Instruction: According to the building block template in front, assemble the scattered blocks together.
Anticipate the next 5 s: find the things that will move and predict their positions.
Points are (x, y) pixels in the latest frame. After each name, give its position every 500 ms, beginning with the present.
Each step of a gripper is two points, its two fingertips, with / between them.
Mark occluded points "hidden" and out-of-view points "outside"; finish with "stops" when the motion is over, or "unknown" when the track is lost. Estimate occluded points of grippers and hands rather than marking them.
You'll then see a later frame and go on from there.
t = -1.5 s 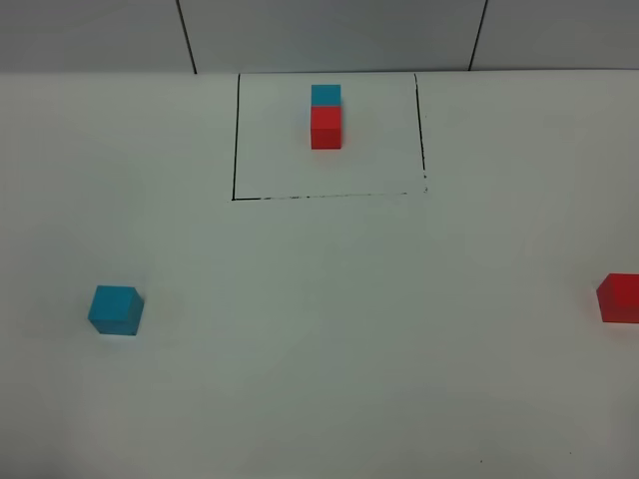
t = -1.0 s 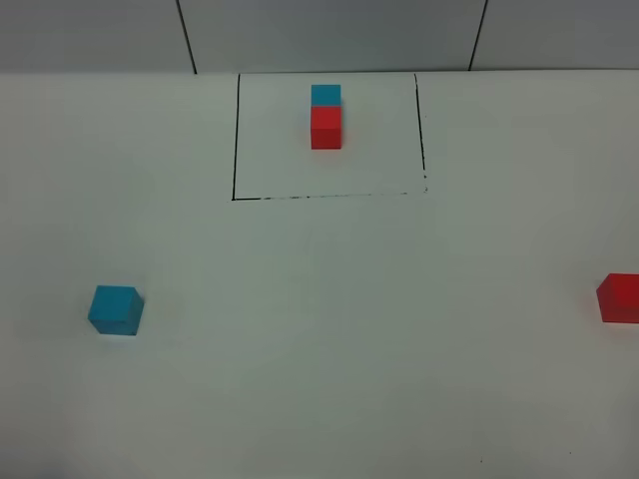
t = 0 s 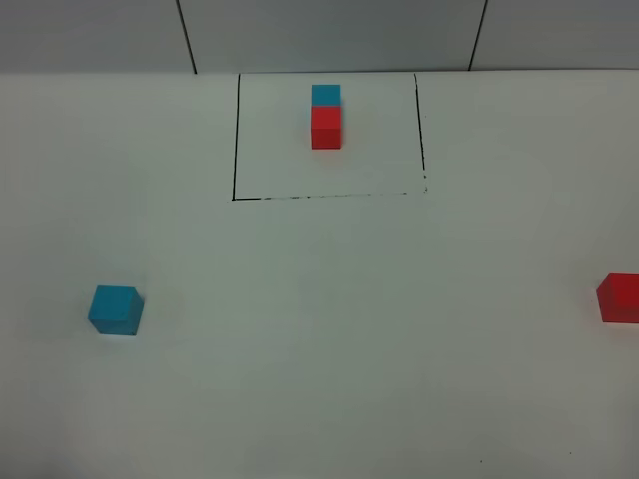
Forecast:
blue cube: (116, 310) (116, 310) (116, 310) (116, 310) (116, 310) (136, 288) (166, 255) (195, 222) (240, 225) (286, 231) (333, 238)
left gripper: outside outside (0, 311)/(14, 305) (15, 302)/(58, 297) (51, 302)/(121, 301) (92, 280)/(159, 286) (136, 248)/(187, 263) (180, 215)/(214, 239) (232, 217)/(256, 245) (284, 223)/(299, 256) (336, 229)/(342, 266)

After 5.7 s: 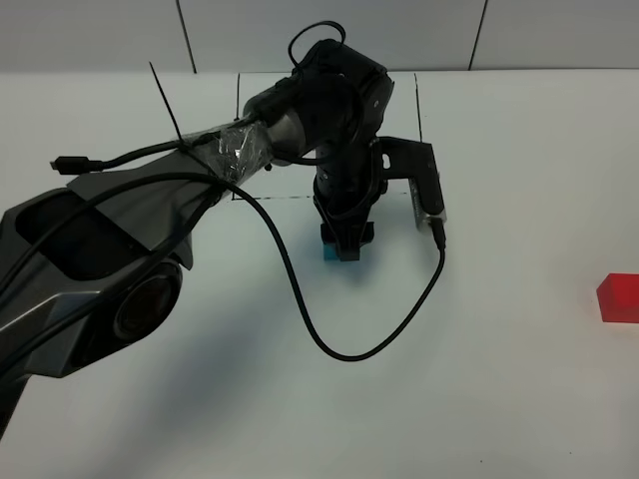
left gripper: (344, 216)/(348, 257) (270, 142)/(285, 168) (100, 137)/(129, 154) outside outside outside outside outside outside outside outside

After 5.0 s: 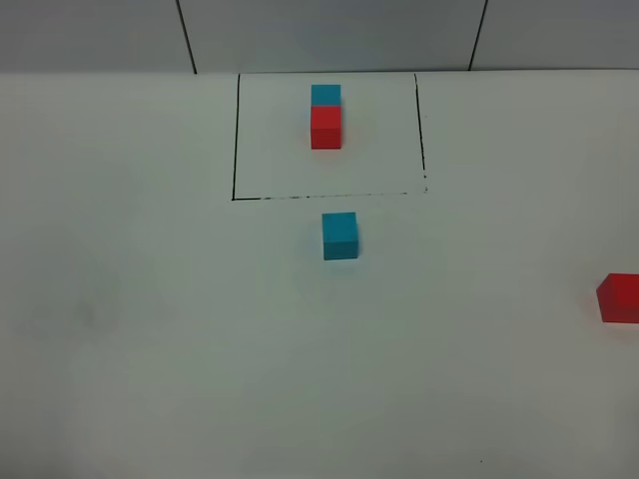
red cube: (622, 298) (622, 298) (622, 298) (622, 298) (622, 298) (622, 298) (622, 298) (620, 297) (562, 259) (504, 222) (422, 229)
right gripper: outside outside (615, 397)/(637, 401) (561, 302)/(630, 301) (584, 293)/(637, 292) (585, 298)/(637, 297) (589, 306)/(637, 305) (593, 311)/(636, 309) (552, 285)/(573, 263) (510, 258)/(509, 217) (438, 257)/(429, 216)

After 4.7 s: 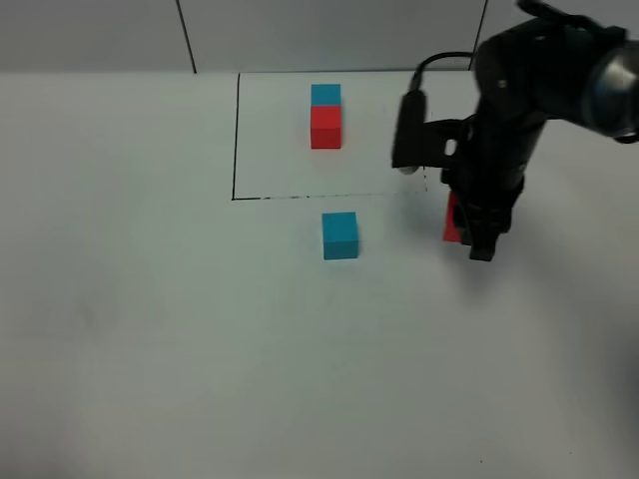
red cube: (462, 219) (400, 235) (389, 234) (382, 231) (378, 231) (377, 233) stops
right gripper: (478, 255)/(469, 210) (415, 258)/(406, 220) (404, 259)/(395, 221) (398, 259)/(390, 219) (394, 258)/(386, 219) (392, 260)/(385, 220) (392, 260)/(384, 221) (385, 266)/(382, 213) (394, 228)/(391, 181) (468, 217)/(453, 187) (542, 265)/(517, 244)

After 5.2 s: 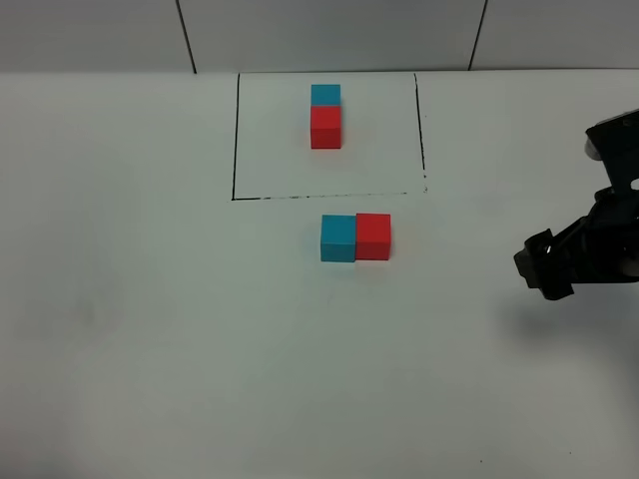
blue cube: (338, 237) (338, 237) (338, 237) (338, 237) (338, 237) (338, 237) (341, 234) (352, 227) hidden hidden hidden
red cube: (373, 237) (373, 237) (373, 237) (373, 237) (373, 237) (373, 237) (373, 240) (370, 246) (350, 246) (348, 256) (348, 257)
right gripper: (549, 296)/(525, 275) (486, 281)/(461, 251) (398, 287)/(393, 229) (370, 275)/(367, 216) (362, 277)/(362, 216) (360, 275)/(360, 220) (357, 267)/(365, 224) (341, 246)/(380, 224) (326, 242)/(373, 234) (326, 251)/(370, 246) (326, 254)/(370, 249)

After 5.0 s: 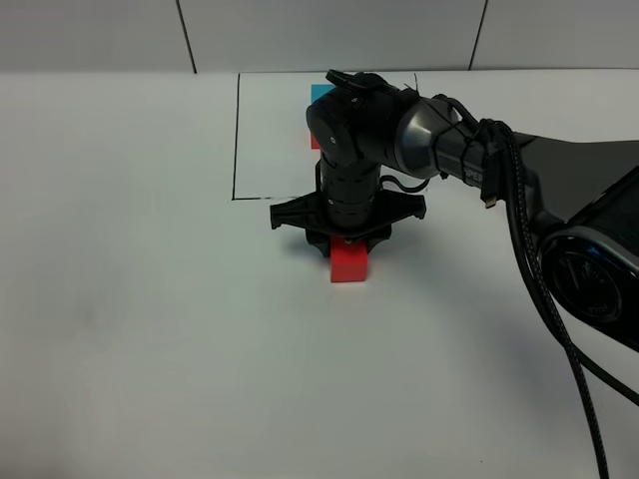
right gripper: (326, 254)/(370, 249) (326, 256)/(371, 251) (303, 256)/(384, 245) (321, 216)/(414, 202) (454, 181)/(544, 163) (565, 208)/(637, 200) outside outside outside outside outside

